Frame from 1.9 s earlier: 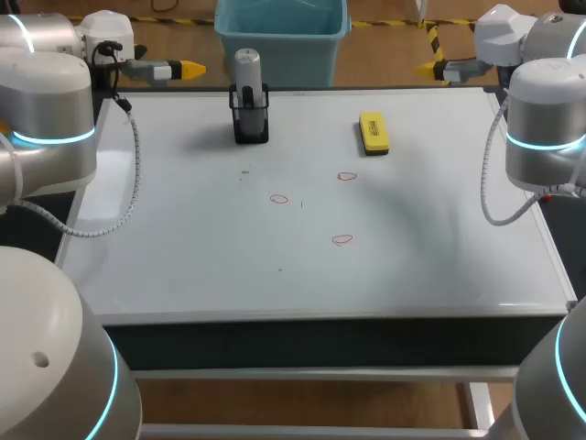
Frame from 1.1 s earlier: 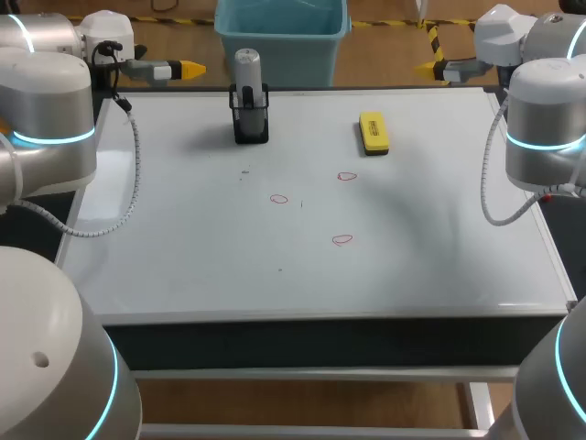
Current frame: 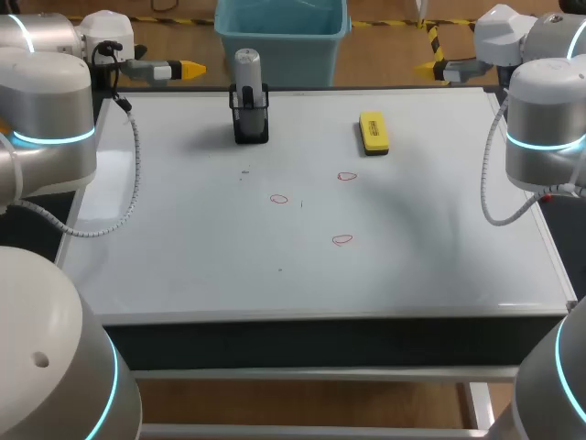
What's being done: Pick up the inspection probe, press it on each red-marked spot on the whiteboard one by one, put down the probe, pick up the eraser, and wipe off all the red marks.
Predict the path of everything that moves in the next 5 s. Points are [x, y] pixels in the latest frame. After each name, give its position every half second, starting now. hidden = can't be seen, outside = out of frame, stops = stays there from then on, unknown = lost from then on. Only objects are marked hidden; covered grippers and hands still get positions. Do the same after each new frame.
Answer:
robot's left gripper: [172, 57] [172, 57] [172, 57] [190, 61] [209, 66] [222, 70] [243, 71] [254, 72] [261, 73] [265, 70] [266, 68]

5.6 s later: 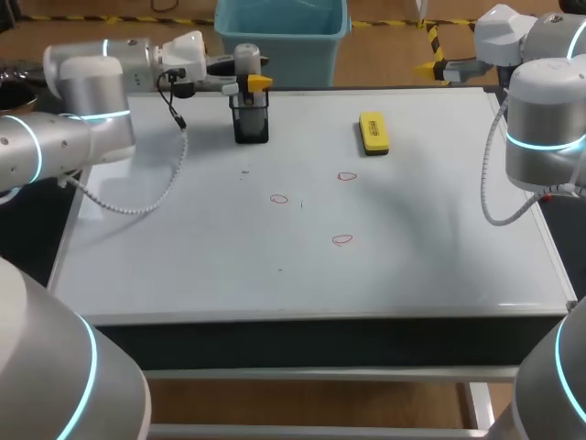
silver inspection probe: [249, 88] [248, 76] [242, 61] [226, 65] [204, 80] [181, 98] [166, 111] [161, 114] [159, 115] stops
robot's left gripper: [263, 68] [263, 55] [256, 38] [240, 27] [216, 44] [193, 74] [176, 90] [168, 90] stops
robot's right gripper: [443, 49] [443, 49] [443, 49] [443, 49] [443, 49] [443, 49] [443, 49] [443, 49] [443, 49] [443, 49] [411, 77]

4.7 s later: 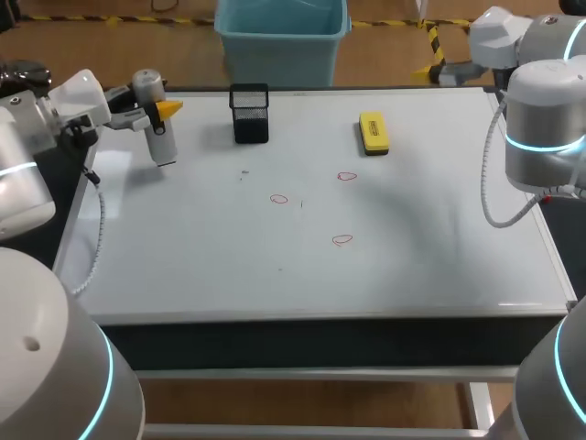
robot's right gripper: [436, 54] [406, 86] [405, 104] [401, 120] [398, 122] [397, 123] [388, 122] [379, 132] [383, 136] [378, 134] [379, 132]

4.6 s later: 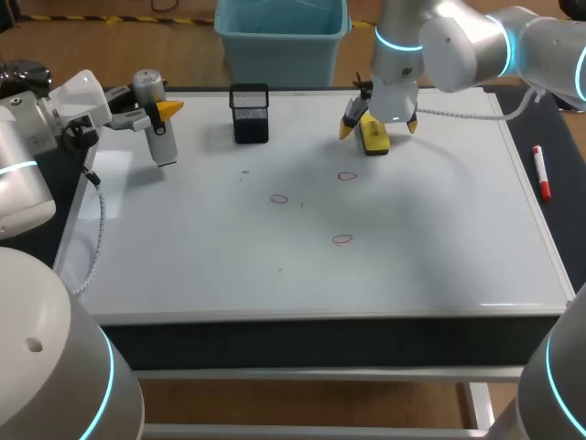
silver inspection probe: [156, 117] [156, 117] [156, 117] [156, 117] [156, 117] [156, 117] [156, 117] [158, 118] [161, 118] [165, 118] [203, 132]
yellow whiteboard eraser: [374, 133] [374, 133] [376, 133] [385, 120] [416, 97] [444, 96] [468, 101] [478, 103] stops
robot's left gripper: [166, 92] [166, 92] [166, 92] [166, 92] [166, 92] [166, 92] [166, 92] [166, 92] [166, 92] [175, 93] [217, 103]
robot's right gripper: [378, 135] [378, 132] [377, 131] [382, 121] [417, 94] [451, 92] [476, 101] [482, 104] stops

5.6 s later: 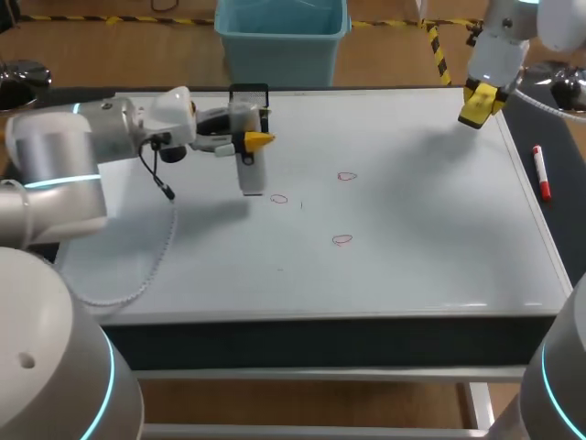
silver inspection probe: [248, 148] [259, 152] [269, 153] [274, 156] [276, 158] [276, 159] [261, 145] [223, 122] [177, 109] [150, 108] [136, 110]
robot's left gripper: [263, 122] [274, 128] [286, 131] [289, 134] [291, 137] [291, 138] [286, 128] [235, 98] [183, 81] [160, 83] [141, 84]

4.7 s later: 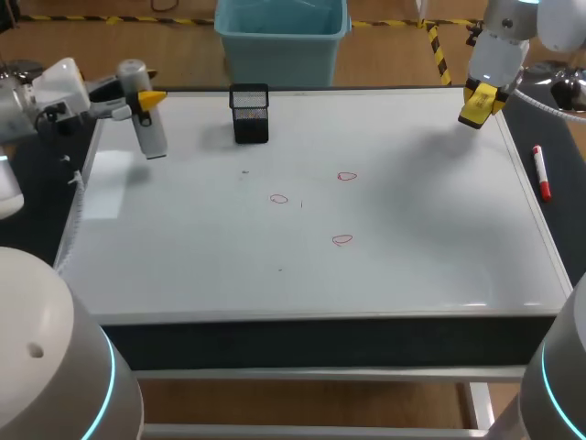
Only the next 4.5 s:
silver inspection probe: [143, 109] [131, 110] stops
yellow whiteboard eraser: [480, 104] [480, 104] [475, 104] [422, 132] [368, 161] [315, 175] [281, 187] [269, 195] [271, 197] [280, 195]
robot's left gripper: [152, 83] [140, 84] stops
robot's right gripper: [482, 104] [482, 104] [477, 105] [423, 132] [369, 159] [316, 171] [279, 183] [270, 191] [273, 195] [283, 192]

